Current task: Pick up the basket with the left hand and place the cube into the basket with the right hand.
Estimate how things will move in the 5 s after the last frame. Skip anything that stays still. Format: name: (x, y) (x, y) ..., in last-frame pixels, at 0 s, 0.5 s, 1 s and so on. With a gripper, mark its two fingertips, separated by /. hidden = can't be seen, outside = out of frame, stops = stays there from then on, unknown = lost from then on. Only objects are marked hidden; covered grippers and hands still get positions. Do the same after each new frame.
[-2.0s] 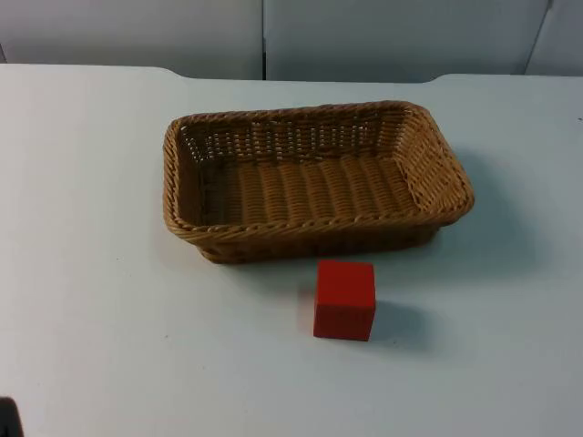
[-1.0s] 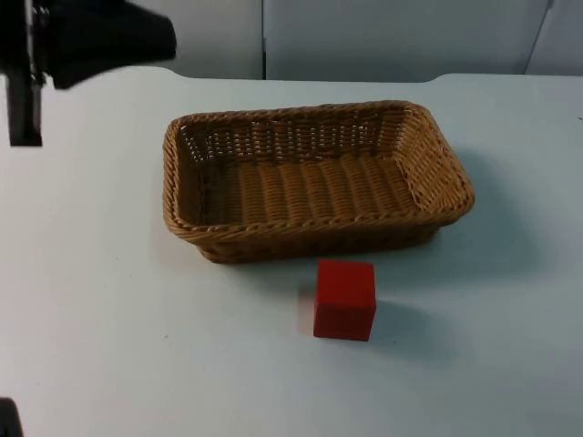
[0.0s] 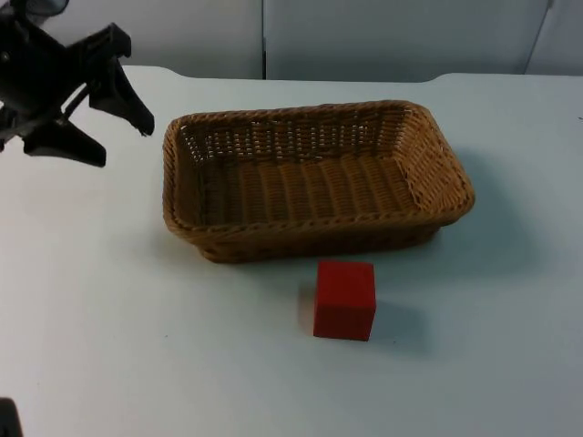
brown wicker basket: (316, 181) (316, 181) (316, 181) (309, 157) (301, 126) (297, 111) (296, 101) (294, 92) stops
left gripper: (103, 161)/(149, 131) (144, 195)/(187, 168) (166, 201)/(201, 170) (161, 167)/(190, 149) (151, 125)/(174, 124) (149, 111)/(170, 113) (149, 105)/(170, 105) (149, 99)/(169, 99) stops

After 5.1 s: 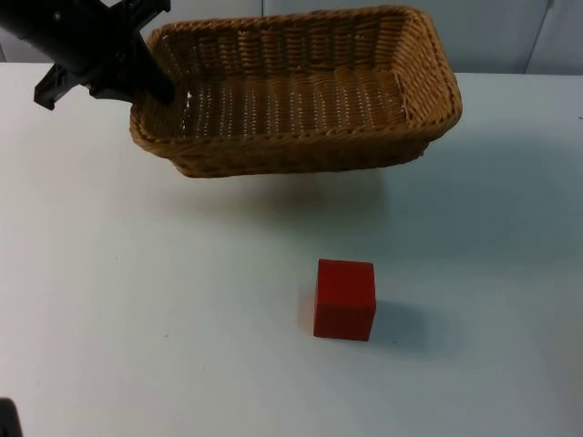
brown wicker basket: (294, 93) (294, 92) (292, 90) (291, 90) (291, 90) (291, 90) (290, 90) (286, 90) (281, 90) (284, 99) (292, 118)
red cube: (344, 300) (344, 300) (344, 300) (345, 300) (329, 286) (292, 176) (275, 51) (278, 75) (280, 98) (284, 111) (291, 129)
left gripper: (149, 99)/(169, 99) (149, 99)/(169, 99) (148, 97)/(168, 97) (148, 97)/(168, 97) (148, 97)/(168, 97) (148, 97)/(168, 97) (147, 97)/(167, 97) (145, 95)/(164, 94) (142, 93)/(162, 92) (145, 99)/(164, 100) (150, 112)/(171, 114)
right gripper: outside outside (345, 237)/(457, 248) (310, 246)/(421, 269) (295, 306)/(384, 313) (262, 209)/(327, 205) (244, 76)/(312, 71) outside outside outside outside

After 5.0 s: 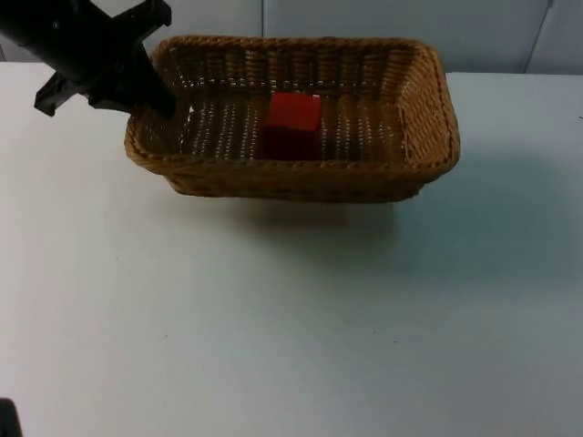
brown wicker basket: (292, 118) (309, 194) (309, 167) (300, 173) (292, 180) (288, 195) (287, 214) (286, 233) stops
red cube: (291, 129) (305, 198) (299, 178) (293, 187) (287, 196) (284, 210) (283, 228) (282, 246) stops
left gripper: (150, 112)/(171, 114) (164, 190)/(185, 192) (160, 215)/(180, 213) (148, 199)/(170, 199) (135, 182)/(159, 184) (129, 186)/(161, 184) (127, 204)/(171, 192) (125, 222)/(181, 201) (121, 137)/(176, 105) outside outside

